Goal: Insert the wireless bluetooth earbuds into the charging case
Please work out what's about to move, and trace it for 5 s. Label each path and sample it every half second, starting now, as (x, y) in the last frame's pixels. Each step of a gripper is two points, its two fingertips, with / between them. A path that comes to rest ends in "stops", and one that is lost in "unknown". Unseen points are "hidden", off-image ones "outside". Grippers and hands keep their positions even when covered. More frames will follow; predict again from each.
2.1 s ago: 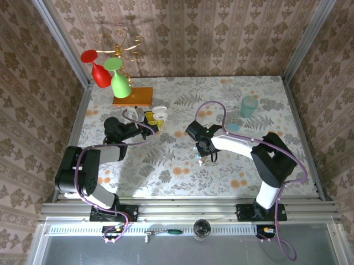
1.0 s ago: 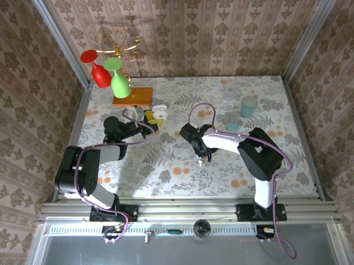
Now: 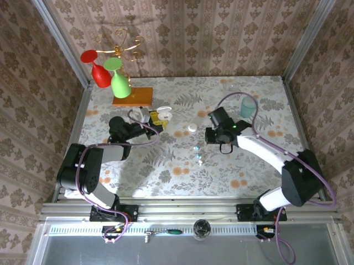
white charging case: (164, 114) (174, 116) (182, 119) (183, 119) (184, 119) (184, 118) (180, 115) (174, 112) stops
robot's left gripper: (165, 115)/(167, 121) (175, 118)/(177, 124) (183, 121)/(185, 127) (184, 121)/(186, 127) (185, 120)/(186, 126) (185, 119)/(187, 125) (183, 118)/(185, 124) (171, 113)/(174, 118) stops
robot's right gripper: (208, 137)/(211, 137) (196, 124)/(199, 125) (189, 116)/(191, 117) (182, 117)/(184, 118) (180, 118)/(182, 119) (180, 117)/(183, 119) (183, 118)/(188, 120) (198, 140)/(206, 142) (196, 158)/(203, 159) (197, 160)/(202, 161) (198, 161)/(201, 161)

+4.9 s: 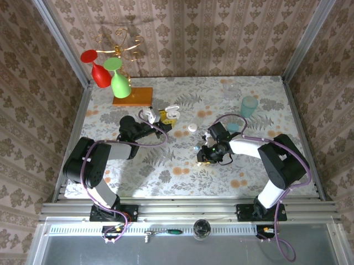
white charging case: (173, 112) (173, 113) (178, 119) (184, 125) (186, 128) (187, 128) (187, 128) (189, 129) (191, 129) (193, 129) (194, 126)
white earbud: (200, 163) (203, 161) (197, 147) (192, 133) (190, 128) (189, 129) hidden hidden hidden hidden hidden
robot's left gripper: (172, 114)/(175, 119) (172, 114)/(175, 120) (180, 122)/(182, 128) (186, 128)/(188, 134) (187, 129)/(188, 135) (187, 129)/(189, 135) (187, 130)/(189, 136) (188, 130)/(190, 136) (189, 129)/(191, 136) (192, 128)/(194, 134) (194, 125)/(196, 131)
robot's right gripper: (198, 161)/(201, 162) (203, 157)/(205, 157) (203, 131)/(206, 131) (192, 124)/(194, 123) (191, 125)/(194, 124) (190, 127)/(193, 125) (187, 131)/(194, 126) (183, 117)/(192, 112) (188, 127)/(198, 123) (195, 124)/(203, 130) (194, 123)/(195, 126)

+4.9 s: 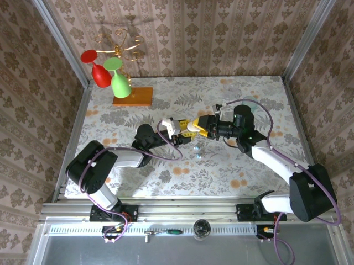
white charging case: (193, 127) (200, 122) (204, 120) (204, 120) (204, 121) (204, 121) (204, 121) (204, 121) (204, 121) (204, 121) hidden
blue charging case: hidden hidden (233, 128) (233, 128) (233, 128) (233, 128) (233, 128) (231, 128) (230, 129) (216, 130) (208, 123)
robot's left gripper: (194, 125)/(196, 132) (185, 116)/(192, 130) (177, 117)/(188, 133) (179, 119)/(190, 135) (184, 122)/(193, 138) (185, 122)/(193, 139) (185, 122)/(194, 139) (186, 122)/(194, 139) (184, 119)/(194, 135) (188, 118)/(200, 131) (199, 117)/(208, 126)
robot's right gripper: (193, 123)/(195, 128) (202, 119)/(203, 121) (205, 116)/(208, 119) (203, 116)/(210, 121) (213, 117)/(229, 116) (225, 129)/(236, 118) (225, 129)/(234, 119) (230, 130)/(233, 125) (225, 127)/(230, 124) (214, 126)/(220, 127) (207, 115)/(211, 118)

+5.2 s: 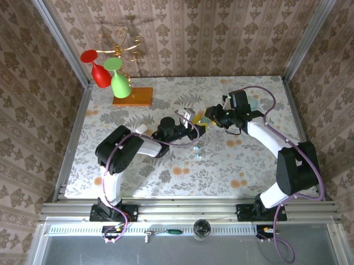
blue charging case: (206, 120) (203, 122) (202, 125) (201, 127) (200, 117) (199, 112) (197, 109) (196, 108) stops
robot's left gripper: (202, 118)/(208, 124) (203, 120)/(205, 123) (202, 126)/(202, 129) (202, 128)/(201, 131) (196, 112)/(200, 123) (192, 107)/(199, 119) (194, 106)/(200, 117) (194, 105)/(199, 114) stops
robot's right gripper: (205, 115)/(209, 118) (202, 114)/(209, 118) (202, 128)/(205, 124) (203, 127)/(203, 125) (202, 113)/(204, 114) (201, 108)/(202, 112) (200, 104)/(200, 108) stops

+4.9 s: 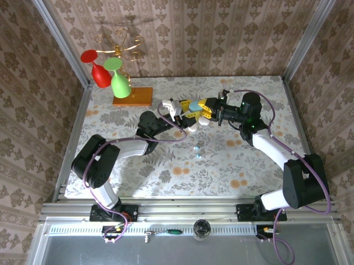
blue charging case: (196, 107) (196, 107) (197, 108) (196, 113) (199, 119) (198, 119) (196, 119) (194, 118) (185, 115) (171, 109) (154, 102)
robot's left gripper: (196, 104)/(200, 112) (197, 105)/(200, 112) (198, 107)/(201, 113) (197, 113)/(198, 120) (200, 119)/(200, 125) (199, 120)/(200, 127) (199, 122)/(199, 128) (197, 122)/(197, 128) (185, 115)/(186, 121) (173, 112)/(175, 118) (155, 104)/(158, 109)
robot's right gripper: (199, 104)/(199, 108) (199, 105)/(199, 108) (199, 102)/(199, 110) (207, 105)/(214, 108) (199, 127)/(210, 114) (201, 121)/(213, 110) (200, 116)/(212, 106) (203, 116)/(214, 105) (211, 124)/(223, 123) (199, 151)/(206, 152) (195, 153)/(203, 150)

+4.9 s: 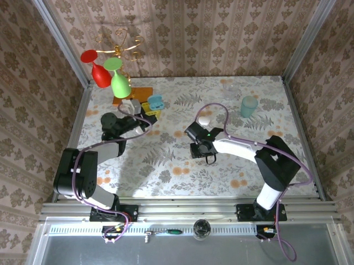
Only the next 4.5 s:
blue charging case: (155, 103) (148, 99) (148, 99) (154, 103) (164, 109) (175, 116) (179, 120) (180, 121) (177, 120) (169, 114)
robot's left gripper: (157, 105)/(160, 110) (149, 102)/(153, 107) (150, 102)/(153, 107) (150, 103)/(154, 108) (167, 112)/(169, 117) (176, 118)/(177, 124) (181, 123)/(182, 129) (182, 124)/(182, 130) (181, 123)/(181, 130) (167, 116)/(168, 122)
robot's right gripper: (196, 153)/(204, 151) (195, 155)/(202, 151) (197, 156)/(203, 153) (200, 155)/(203, 153) (197, 137)/(201, 137) (187, 128)/(190, 128) (182, 124)/(184, 123) (182, 123)/(185, 123) (181, 123)/(187, 122) (197, 126)/(205, 125)

